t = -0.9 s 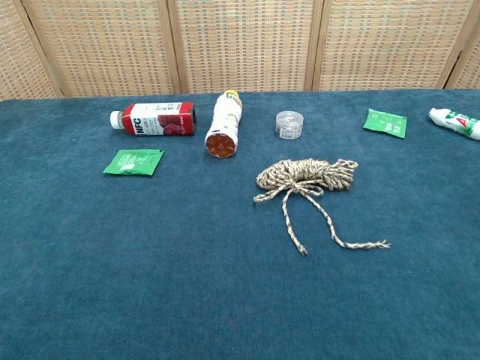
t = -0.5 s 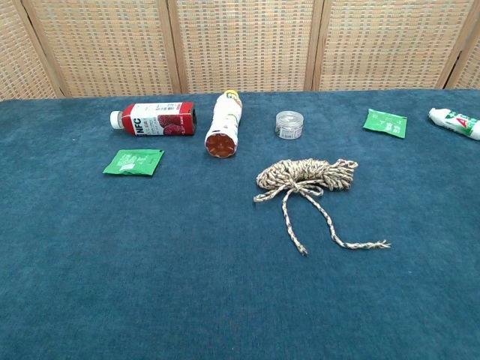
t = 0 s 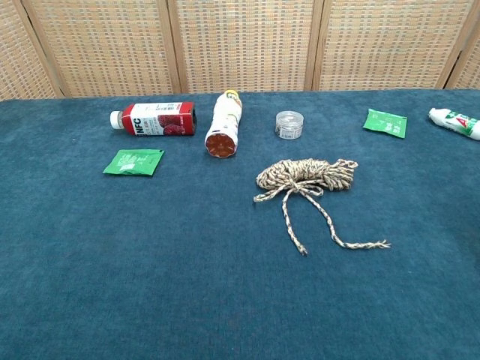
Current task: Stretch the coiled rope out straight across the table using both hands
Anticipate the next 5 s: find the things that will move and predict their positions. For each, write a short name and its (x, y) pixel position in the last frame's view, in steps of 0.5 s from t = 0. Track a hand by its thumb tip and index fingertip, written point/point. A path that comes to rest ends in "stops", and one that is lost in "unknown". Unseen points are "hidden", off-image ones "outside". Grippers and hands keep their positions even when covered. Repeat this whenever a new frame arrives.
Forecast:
left robot hand: outside outside outside outside outside outside (26, 170)/(66, 114) (156, 193)/(192, 153) (234, 217)/(266, 187) (258, 236)/(290, 208) (278, 245)/(305, 222)
right robot hand: outside (409, 202)/(398, 182) (383, 234)/(373, 217) (376, 245)/(368, 231) (370, 250)/(367, 241) (369, 238)/(371, 233) (373, 218)/(375, 213) (376, 203)/(378, 199) (380, 193)/(382, 188) (387, 189)/(389, 185) (391, 187)/(393, 183)

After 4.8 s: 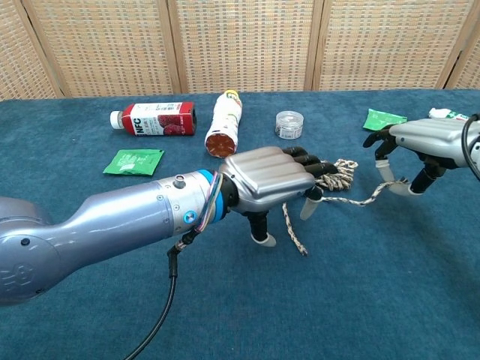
coiled speckled rope: (310, 179) (310, 179) (310, 179) (310, 179) (310, 179) (309, 179) (308, 177) (290, 178) (253, 181) (226, 181) (234, 196)
left robot hand: (274, 244)/(303, 218) (285, 247)/(309, 228) (293, 250)/(313, 236) (296, 252)/(310, 243) (298, 251)/(302, 246) (289, 241)/(291, 237) (246, 210)/(248, 206) (146, 159)/(147, 155) (60, 140)/(60, 135) (24, 142)/(32, 121) (7, 148)/(47, 67)
right robot hand: (389, 187)/(391, 183) (393, 187)/(394, 183) (395, 188)/(396, 183) (396, 188)/(398, 183) (398, 188)/(400, 183) (399, 185)/(401, 180) (402, 180)/(404, 175) (420, 171)/(422, 167) (453, 166)/(455, 161) (478, 166)/(473, 148) (478, 161)/(450, 93)

